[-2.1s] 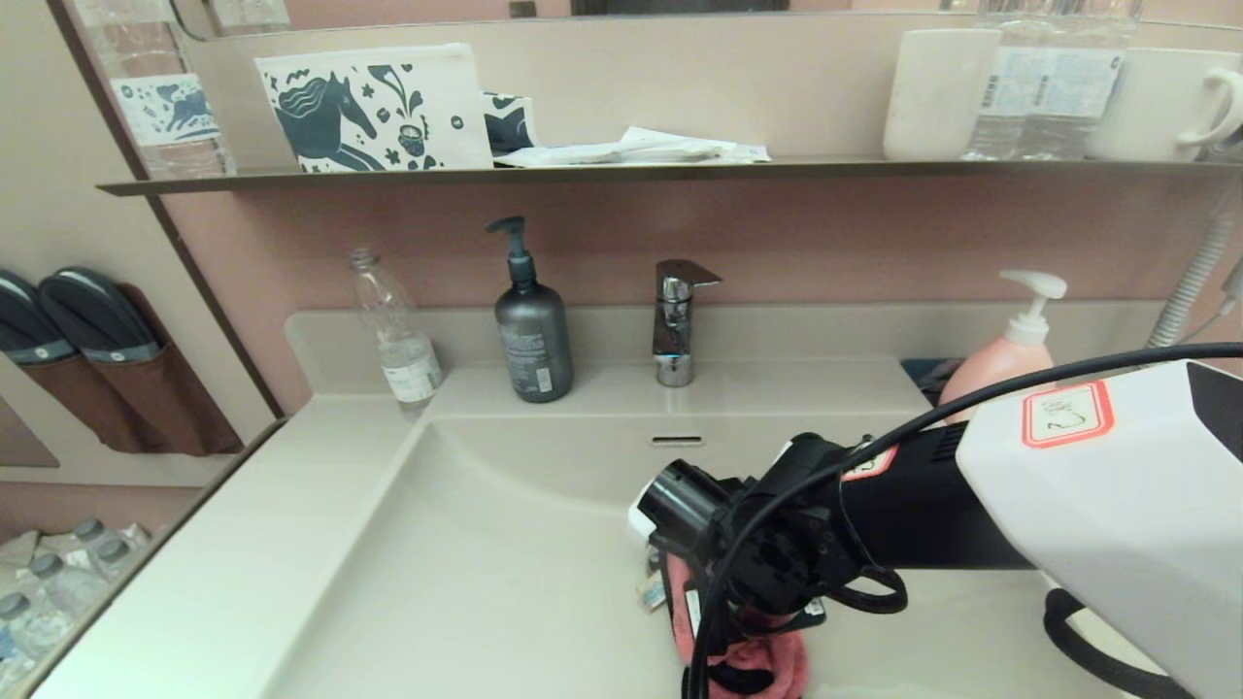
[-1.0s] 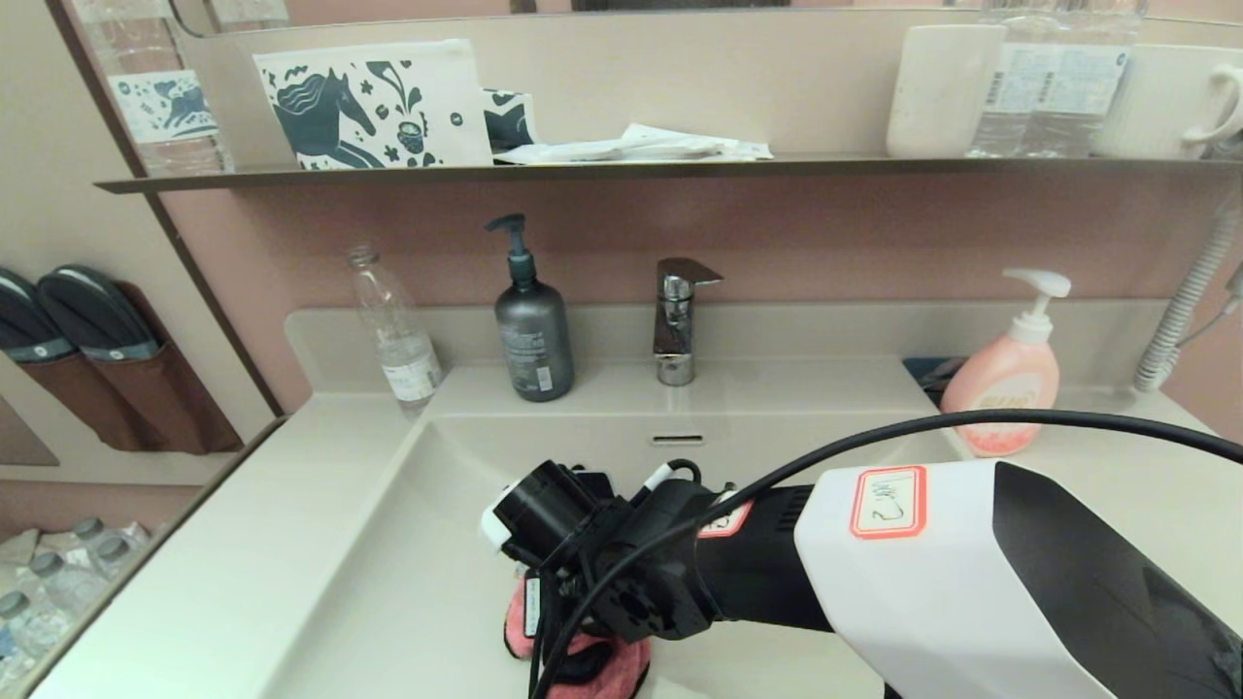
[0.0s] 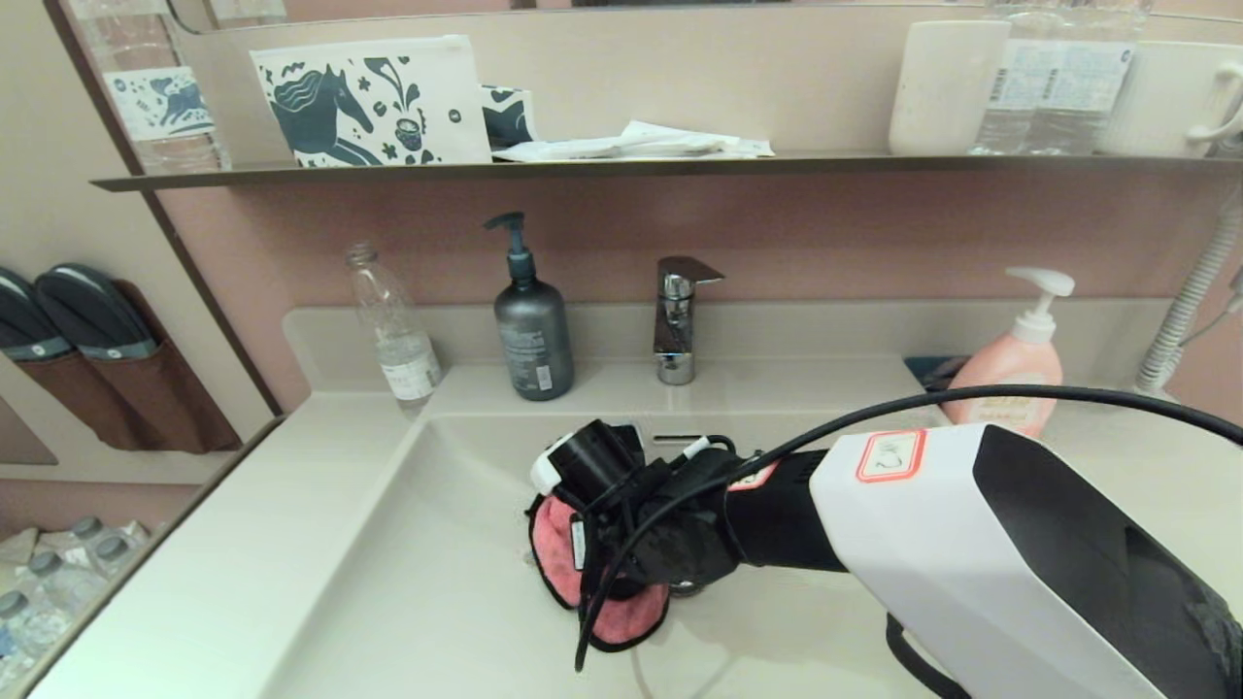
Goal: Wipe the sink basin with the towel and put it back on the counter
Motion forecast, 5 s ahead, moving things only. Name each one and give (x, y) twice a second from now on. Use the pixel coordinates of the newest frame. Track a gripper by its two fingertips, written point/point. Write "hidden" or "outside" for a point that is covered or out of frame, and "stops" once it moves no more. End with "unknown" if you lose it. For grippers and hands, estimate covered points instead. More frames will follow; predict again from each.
pink towel with black trim: (600, 565) (617, 545) (698, 574) (784, 606) (858, 643) (892, 666) (971, 674) (986, 657) (983, 604) (948, 520) (878, 441)
robot's right gripper: (622, 520)/(625, 520) (690, 506)/(693, 506) (772, 496)/(775, 496) (843, 520)/(846, 519) (914, 589)/(918, 588) (887, 609)/(891, 607) (1051, 604)/(1056, 602) (1097, 602)/(1102, 601) (1044, 519)/(1049, 518) (990, 437)/(994, 437) (911, 360)/(914, 360)

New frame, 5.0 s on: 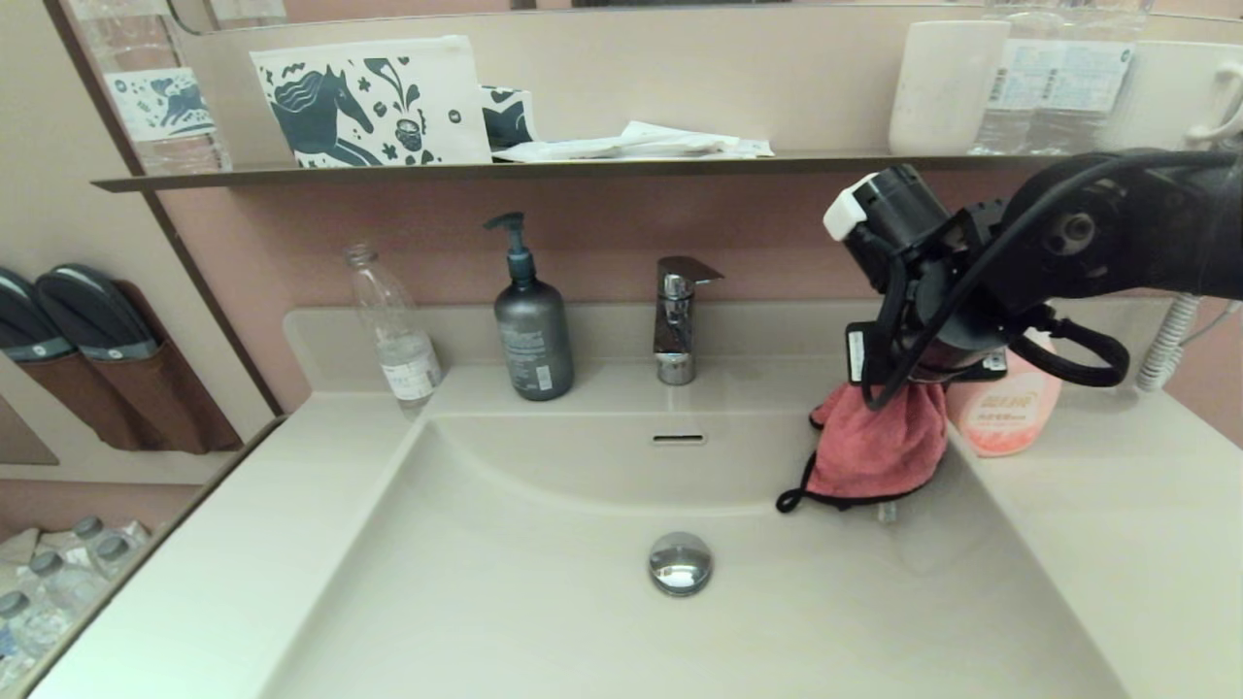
pink towel with black trim: (878, 441) (840, 423) (818, 419) (807, 420) (797, 421) (829, 416) (868, 410) (828, 420) (755, 431) (752, 428) (824, 418)
robot's right gripper: (911, 360)/(914, 360) (845, 340)/(848, 341) (797, 343)/(800, 343) (779, 342)/(782, 342) (777, 364)/(780, 364) (834, 377)/(836, 377) (879, 370)/(882, 370) (812, 391)/(815, 391) (746, 400)/(748, 399) (756, 385)/(758, 385) (836, 374)/(839, 373)

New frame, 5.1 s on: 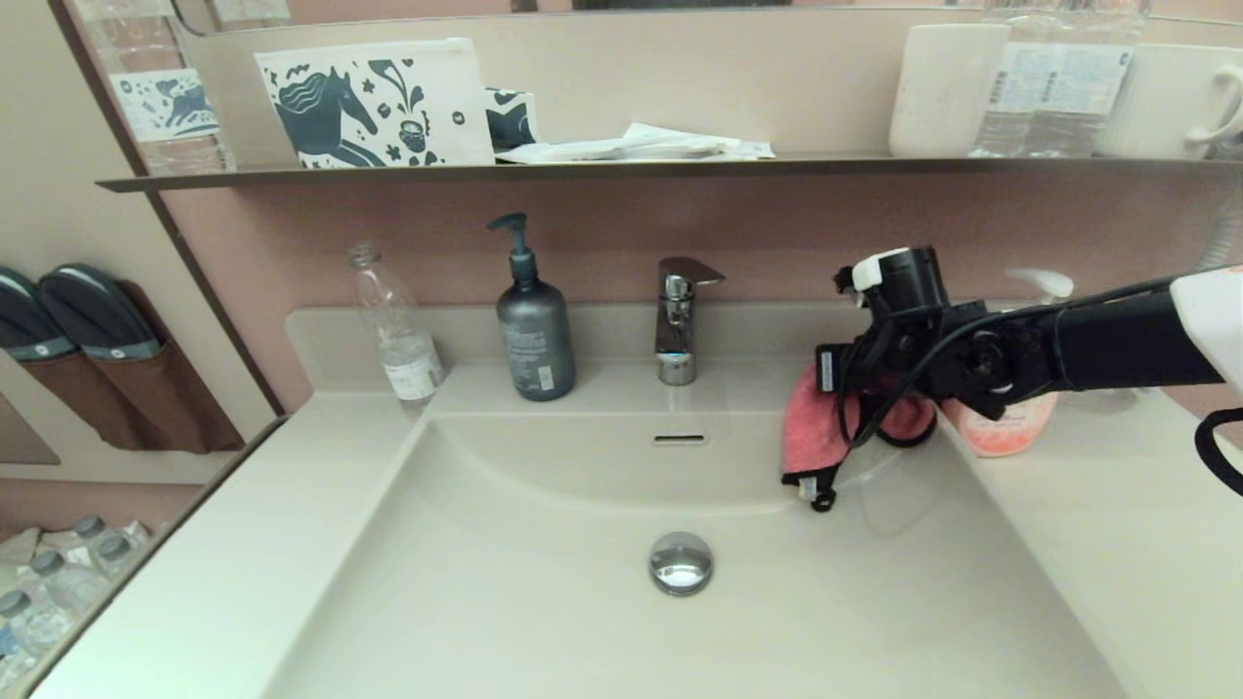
pink towel with black trim: (843, 415) (853, 418) (781, 429) (810, 427) (839, 425) (894, 480) (918, 512) (920, 529) (918, 551) (917, 572) (916, 632)
robot's right gripper: (853, 374)/(856, 374) (851, 375)/(853, 375) (766, 381)/(769, 381) (750, 377)/(753, 377) (850, 374)/(852, 374) (910, 414)/(913, 414) (950, 434)/(954, 434) (958, 453)/(961, 452) (958, 462)/(961, 461) (977, 500)/(980, 498) (980, 560)/(983, 558)

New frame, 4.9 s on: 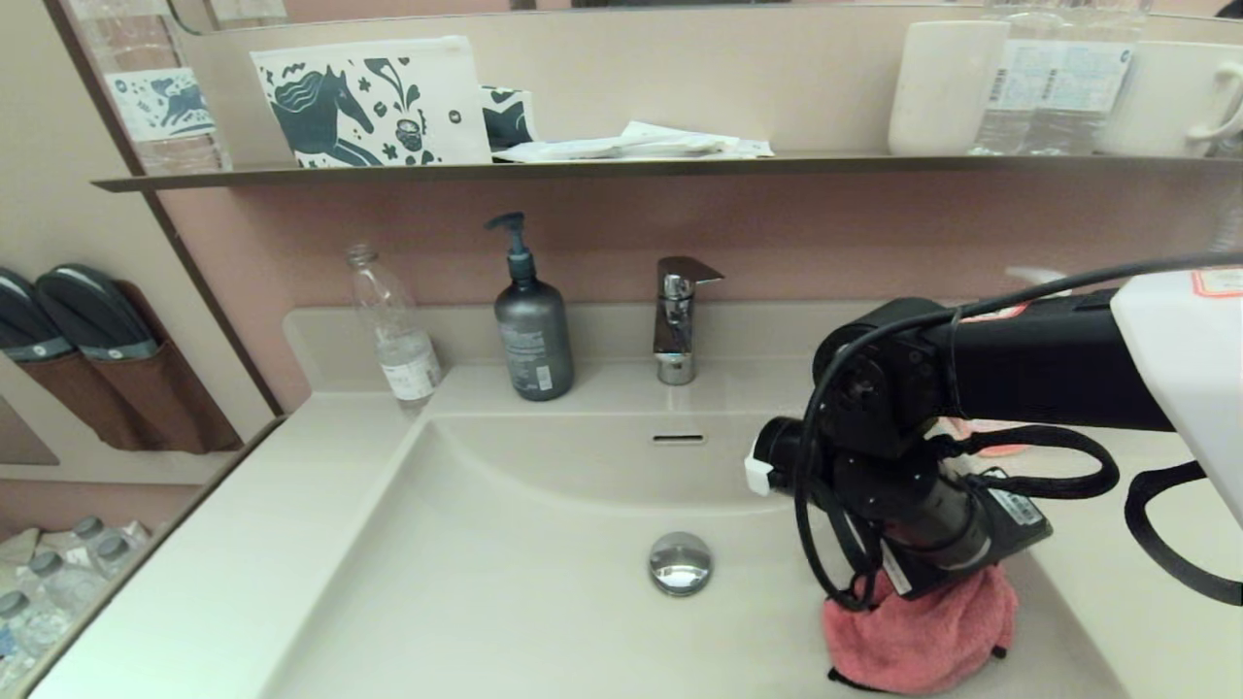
pink towel with black trim: (919, 623) (902, 687) (921, 680) (954, 668) (960, 636) (948, 597) (922, 552) (902, 503) (912, 506) (946, 555) (1062, 534)
robot's right gripper: (981, 549)/(984, 548) (964, 619)/(967, 617) (995, 607)/(998, 605) (1029, 585)/(1033, 583) (1015, 544)/(1019, 543) (991, 503)/(995, 502) (962, 465)/(965, 464) (919, 402)/(922, 401) (900, 433)/(903, 432) (937, 479)/(940, 478) (1090, 433)/(1095, 433)

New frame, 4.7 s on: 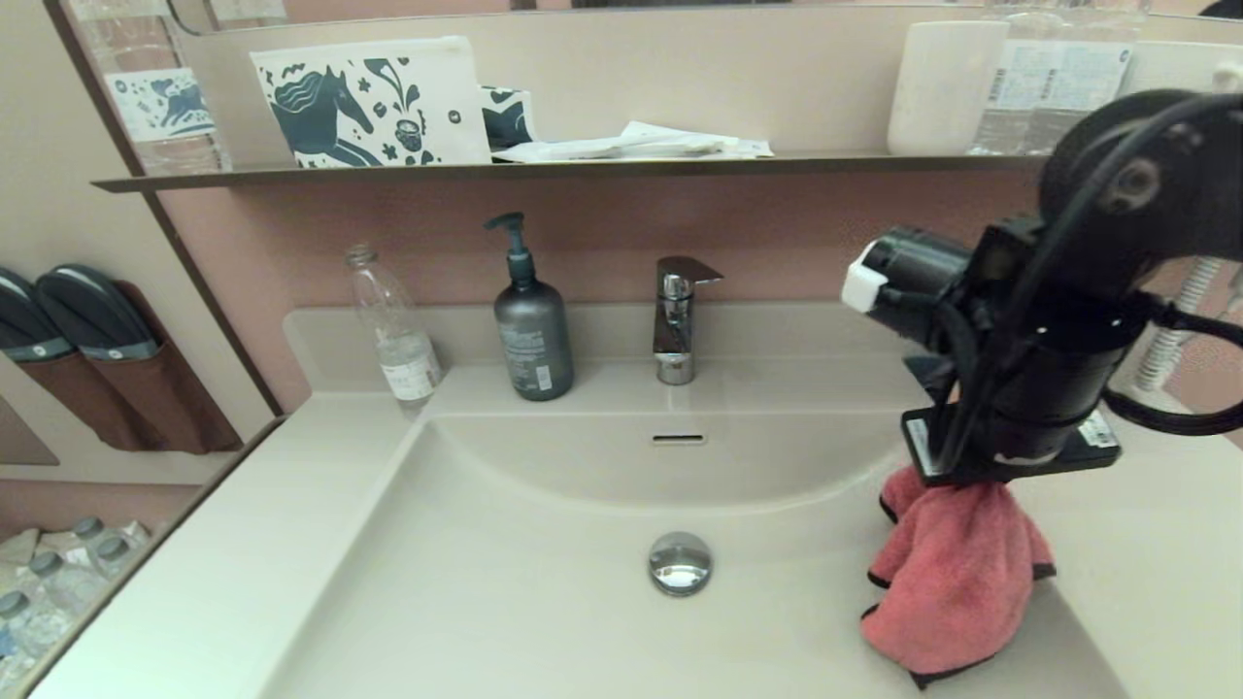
pink towel with black trim: (957, 571) (1114, 516) (1198, 541) (1224, 533) (1215, 499) (1206, 473) (1189, 477) (1157, 477) (1140, 509) stops
robot's right gripper: (981, 472)/(985, 472) (1160, 419)/(1165, 419) outside outside outside outside outside (1200, 408)/(1203, 409) (1154, 397)/(1202, 411) (1181, 415)/outside outside

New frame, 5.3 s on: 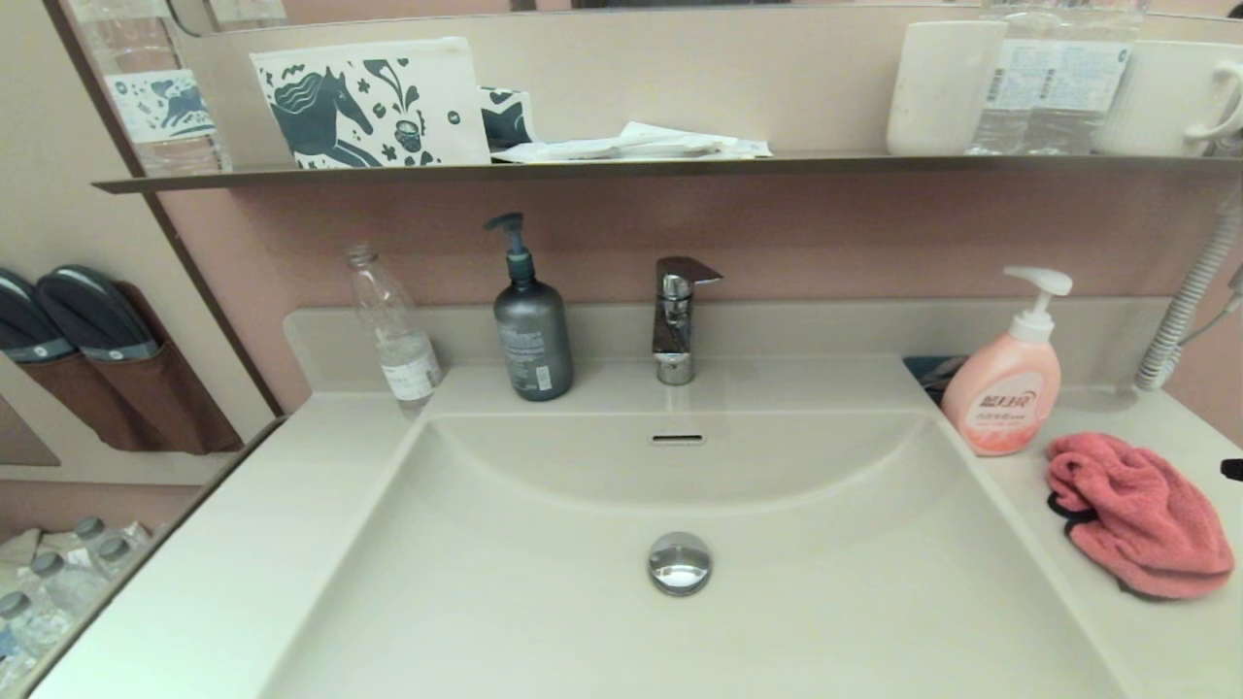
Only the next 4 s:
robot's right gripper: (1233, 469)/(1234, 469) outside outside outside outside outside outside stops

